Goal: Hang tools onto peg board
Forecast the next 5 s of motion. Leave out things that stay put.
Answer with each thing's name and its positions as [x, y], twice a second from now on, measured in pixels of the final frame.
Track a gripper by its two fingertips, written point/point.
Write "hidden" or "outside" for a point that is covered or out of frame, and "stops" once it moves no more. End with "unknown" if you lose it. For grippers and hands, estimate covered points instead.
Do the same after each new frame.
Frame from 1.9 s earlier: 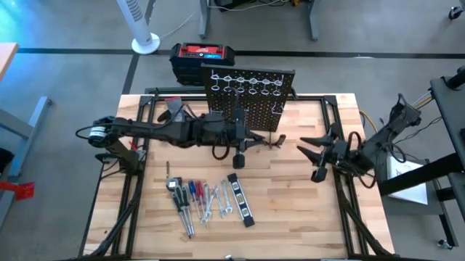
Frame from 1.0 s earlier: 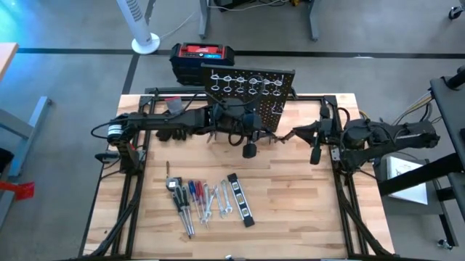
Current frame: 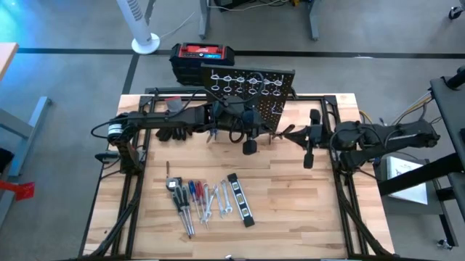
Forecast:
black wire stripper pliers: [280, 131] [280, 132] [280, 132] [280, 130] [280, 129] [280, 128] [282, 125] [283, 122] [283, 123] [286, 123] [293, 117]
robot's left gripper: [273, 128]/[273, 129] [273, 128]/[273, 129] [273, 128]/[273, 129] [274, 125]/[274, 127] [274, 125]/[274, 126] [274, 125]/[274, 126] [277, 123]/[277, 124] [283, 121]/[283, 122] [286, 120]/[287, 121] [286, 126]/[286, 127] [292, 118]/[292, 119]
robot's right gripper: [285, 136]/[285, 136] [281, 134]/[281, 133] [293, 139]/[294, 127] [287, 141]/[288, 131] [298, 134]/[299, 129] [289, 132]/[293, 121] [289, 128]/[289, 127] [283, 124]/[283, 124] [286, 122]/[286, 122] [285, 128]/[285, 128] [292, 120]/[292, 120]

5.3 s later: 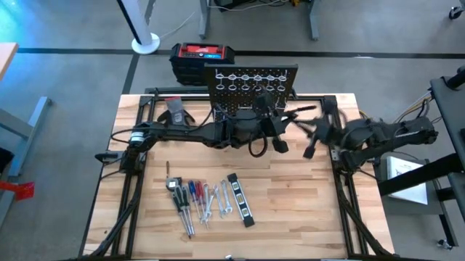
black wire stripper pliers: [297, 111] [299, 108] [300, 110] [303, 122] [306, 128] [300, 136] [297, 146] [295, 159] stops
robot's left gripper: [296, 112]/[297, 113] [301, 109]/[301, 111] [298, 110]/[299, 111] [298, 118]/[299, 119] [301, 123]/[302, 124] [298, 127]/[298, 131] [268, 132]/[266, 142] [285, 153]/[281, 156] [287, 150]/[282, 151] [285, 145]/[280, 145] [289, 147]/[287, 148]
robot's right gripper: [292, 121]/[292, 121] [292, 119]/[292, 119] [319, 118]/[320, 117] [317, 126]/[321, 114] [313, 126]/[315, 118] [310, 131]/[310, 130] [309, 138]/[309, 137] [304, 149]/[304, 148] stops

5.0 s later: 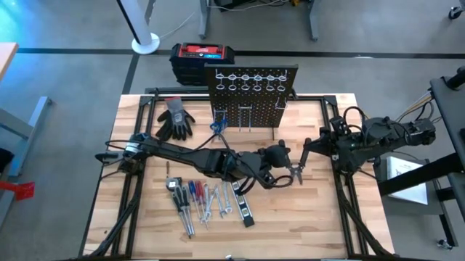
black wire stripper pliers: [295, 159] [294, 157] [280, 157] [275, 148] [264, 144] [259, 146] [259, 145] [278, 127] [296, 109] [297, 102] [295, 104]
robot's left gripper: [289, 147]/[287, 148] [282, 144]/[282, 145] [272, 153]/[272, 154] [268, 150]/[268, 151] [257, 148]/[257, 149] [254, 151]/[254, 152] [254, 151]/[254, 152] [252, 145]/[252, 151] [244, 140]/[245, 150] stops
robot's right gripper: [304, 149]/[303, 149] [304, 146]/[303, 139] [297, 159]/[295, 149] [289, 162]/[289, 153] [284, 162]/[286, 152] [272, 155]/[275, 147] [266, 149]/[266, 145] [272, 139]/[272, 138] [301, 113]/[301, 113] [296, 106]/[296, 106] [294, 113]/[294, 113]

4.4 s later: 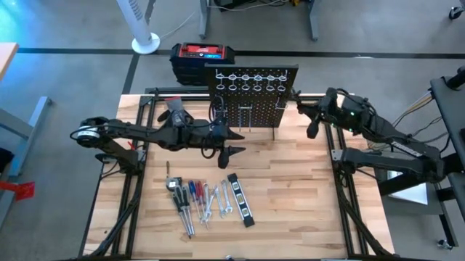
black and silver spirit level: [240, 199] [240, 199] [240, 199] [240, 199] [240, 199] [240, 199] [240, 199] [240, 199] [240, 199] [242, 196] [247, 189]
robot's left gripper: [244, 139]/[246, 148] [244, 140]/[245, 149] [244, 142]/[244, 150] [243, 143]/[243, 151] [228, 144]/[229, 152] [202, 150]/[204, 156] [200, 164]/[202, 170] [206, 167]/[208, 173] stops
robot's right gripper: [298, 106]/[298, 106] [293, 112]/[293, 111] [292, 115]/[296, 109] [297, 114]/[302, 106] [300, 128]/[304, 121] [284, 145]/[285, 139] [272, 160]/[274, 155] [247, 182]/[252, 176] [238, 195]/[247, 189] [237, 202]/[249, 194] [244, 198]/[250, 193]

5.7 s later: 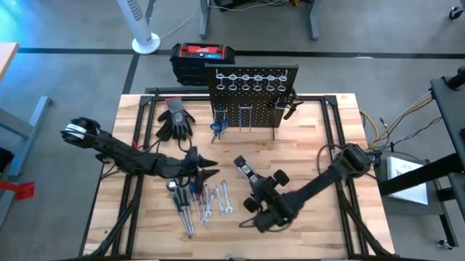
black and silver spirit level: [254, 179] [254, 178] [254, 177] [255, 177] [252, 183] [250, 189] [252, 187] [253, 185] [259, 176] [249, 163] [248, 152]
robot's left gripper: [218, 164]/[220, 171] [237, 169]/[239, 176] [243, 164]/[247, 177] [245, 159]/[249, 170] [248, 173]/[248, 175] [250, 187]/[250, 189] [252, 186]/[252, 188] [253, 184]/[253, 186] [246, 177]/[245, 187] [240, 168]/[241, 179] [228, 163]/[229, 174]
robot's right gripper: [252, 180]/[258, 175] [251, 177]/[257, 172] [250, 177]/[256, 172] [249, 177]/[255, 172] [251, 183]/[259, 172] [259, 209]/[261, 195] [256, 198]/[258, 187] [255, 193]/[255, 189] [257, 185]/[257, 184] [247, 172]/[247, 171] [245, 161]/[245, 160]

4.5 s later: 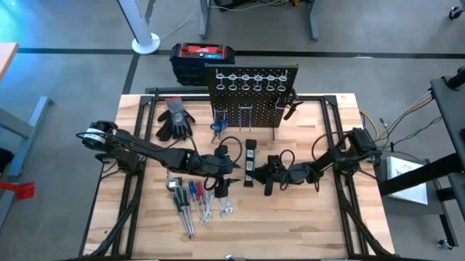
black and silver spirit level: [249, 163] [248, 152] [249, 150] [249, 147] [248, 141] [248, 135] [248, 133] [248, 129] [247, 125] stops
robot's left gripper: [240, 168]/[241, 179] [228, 163]/[229, 174] [224, 162]/[225, 172] [224, 162]/[225, 173] [222, 158]/[224, 168] [222, 152]/[224, 162] [219, 153]/[221, 160] [216, 152]/[218, 159] [216, 152]/[218, 159] [208, 159]/[210, 165] [206, 176]/[207, 183]
robot's right gripper: [247, 172]/[247, 171] [245, 161]/[245, 160] [245, 159]/[246, 158] [247, 159]/[249, 156] [255, 163]/[258, 156] [250, 159]/[251, 156] [248, 146]/[248, 146] [247, 127]/[247, 127] [250, 119]/[250, 119] [245, 144]/[245, 143] [240, 181]/[241, 178]

